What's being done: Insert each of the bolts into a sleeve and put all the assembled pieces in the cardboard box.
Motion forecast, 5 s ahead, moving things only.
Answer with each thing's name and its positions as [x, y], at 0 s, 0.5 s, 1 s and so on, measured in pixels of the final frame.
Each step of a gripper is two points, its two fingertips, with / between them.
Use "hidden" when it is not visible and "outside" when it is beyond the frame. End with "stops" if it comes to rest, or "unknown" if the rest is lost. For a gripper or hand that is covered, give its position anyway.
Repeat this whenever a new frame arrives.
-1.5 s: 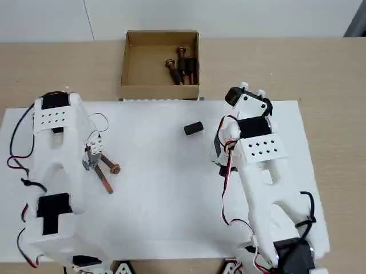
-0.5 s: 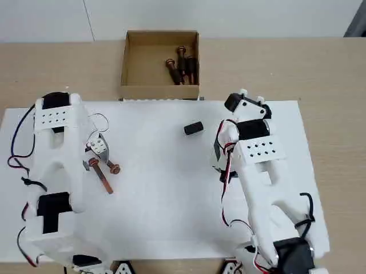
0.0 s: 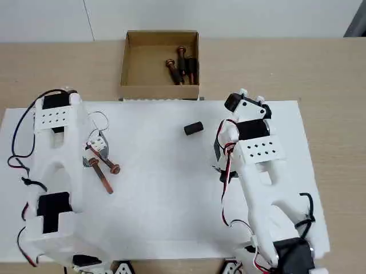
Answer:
copper bolt: [101, 176] [98, 178] [95, 180] [93, 178] [90, 169] [83, 151] [100, 146] [125, 144] [142, 144] [149, 147] [154, 150]
black sleeve: [229, 176] [228, 174] [227, 173] [227, 172] [227, 172] hidden hidden hidden hidden hidden [174, 158]
left gripper: [86, 167]/[105, 162] [87, 170]/[100, 167] [87, 173]/[96, 172] [86, 172]/[93, 171] [83, 164]/[91, 162] [78, 147]/[86, 146] [94, 142]/[102, 140] [115, 139]/[125, 137] [129, 139]/[141, 136] [136, 142]/[147, 140] [141, 144]/[153, 142]
right gripper: [225, 174]/[236, 174] [224, 173]/[235, 172] [224, 171]/[234, 171] [224, 171]/[234, 171] [231, 171]/[241, 171] [248, 171]/[258, 171] [231, 166]/[240, 164] [205, 160]/[214, 156] [186, 158]/[194, 152] [177, 160]/[184, 153] [168, 162]/[175, 153]

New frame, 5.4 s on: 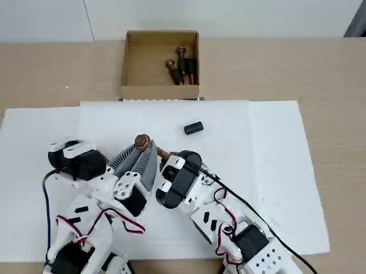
copper bolt: [154, 148] [154, 148] [155, 149] [156, 151] [160, 155] [165, 160] [168, 163] [173, 164] [192, 148] hidden hidden
black sleeve: [173, 160] [173, 160] [173, 160] [172, 160] [168, 160] [167, 160] [168, 163] [172, 164] [192, 148] hidden hidden
left gripper: [141, 142]/[153, 140] [141, 142]/[153, 140] [141, 142]/[153, 141] [142, 145]/[154, 143] [147, 149]/[158, 147] [151, 151]/[164, 152] [148, 148]/[166, 151] [136, 139]/[157, 140] [80, 140]/[93, 139] [82, 146]/[93, 144] [84, 147]/[95, 146]
right gripper: [164, 162]/[171, 152] [164, 162]/[171, 152] [164, 162]/[171, 152] [163, 161]/[169, 152] [160, 160]/[166, 150] [159, 160]/[164, 149] [158, 161]/[163, 151] [158, 161]/[163, 150] [180, 146]/[191, 138] [196, 112]/[207, 108] [177, 88]/[188, 82]

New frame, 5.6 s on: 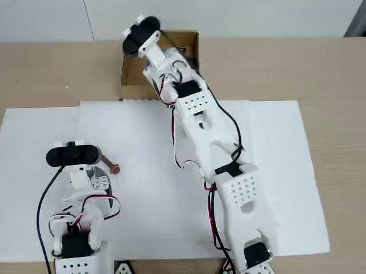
left gripper: [86, 148]/[98, 147] [86, 148]/[98, 147] [86, 148]/[98, 147] [86, 148]/[98, 147] [86, 148]/[98, 147] [86, 148]/[98, 147] [86, 148]/[98, 147] [86, 148]/[98, 147] [86, 148]/[98, 147] [83, 149]/[95, 148] [74, 151]/[86, 150]
right gripper: [153, 59]/[165, 51] [152, 66]/[167, 56] [154, 72]/[171, 62] [180, 93]/[194, 83] [194, 119]/[201, 106] [201, 132]/[197, 118] [199, 134]/[195, 121] [196, 135]/[193, 123] [196, 125]/[194, 113] [200, 122]/[199, 111] [211, 130]/[210, 120]

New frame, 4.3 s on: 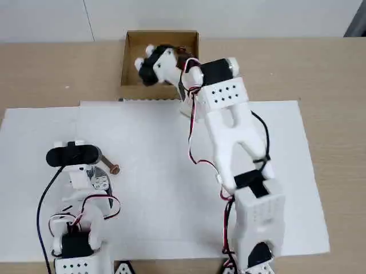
copper bolt: [105, 160] [105, 160] [105, 160] [105, 160] [105, 160] [105, 160] [105, 160] [105, 161] [106, 161] [106, 163] [100, 155]
black sleeve: hidden hidden hidden [245, 163] [254, 170] [258, 171] stops
left gripper: [86, 148]/[98, 147] [78, 150]/[90, 149] [70, 153]/[83, 153] [68, 155]/[84, 154] [75, 156]/[93, 153] [85, 161]/[103, 157] [95, 160]/[113, 158] [98, 161]/[116, 158] [97, 164]/[111, 163] [102, 166]/[110, 165] [96, 159]/[104, 159]
right gripper: [196, 118]/[195, 107] [207, 127]/[206, 117] [227, 148]/[226, 139] [246, 168]/[245, 159] [255, 175]/[254, 166] [259, 176]/[258, 166] stops

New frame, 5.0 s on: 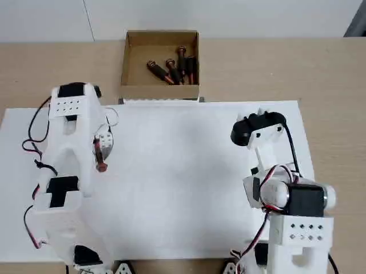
copper bolt: [100, 155] [104, 142] [104, 142] [103, 144] [103, 148] [102, 149] [102, 149] [102, 149] [103, 147] [103, 144] [105, 127]
left gripper: [96, 159]/[104, 159] [103, 150]/[107, 142] [103, 148]/[108, 138] [97, 145]/[109, 136] [86, 141]/[111, 135] [78, 136]/[110, 141] [82, 128]/[97, 160] [93, 129]/[103, 160] [99, 135]/[104, 154] [105, 140]/[106, 148] [107, 123]/[108, 131]

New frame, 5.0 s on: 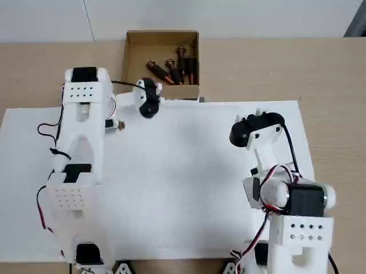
copper bolt: [105, 127] [121, 110] [133, 120] [131, 130] [131, 145] [138, 148] [147, 152] [151, 152] [160, 161] [168, 172] [175, 179]
black sleeve: [259, 170] [261, 170] hidden hidden [208, 158] [178, 170] [173, 172] [170, 173] [170, 174] [170, 173] [172, 176]
left gripper: [107, 123]/[108, 131] [122, 105]/[126, 111] [133, 112]/[142, 116] [128, 121]/[138, 123] [120, 138]/[131, 135] [127, 142]/[138, 138] [136, 145]/[147, 142] [140, 145]/[151, 142] [148, 154]/[160, 152] [155, 162]/[169, 165] [148, 155]/[169, 160]
right gripper: [260, 175]/[259, 166] [259, 175]/[264, 167] [257, 170]/[268, 166] [248, 160]/[259, 155] [199, 162]/[212, 155] [170, 175]/[182, 167] [165, 174]/[176, 164] [163, 176]/[174, 166] stops

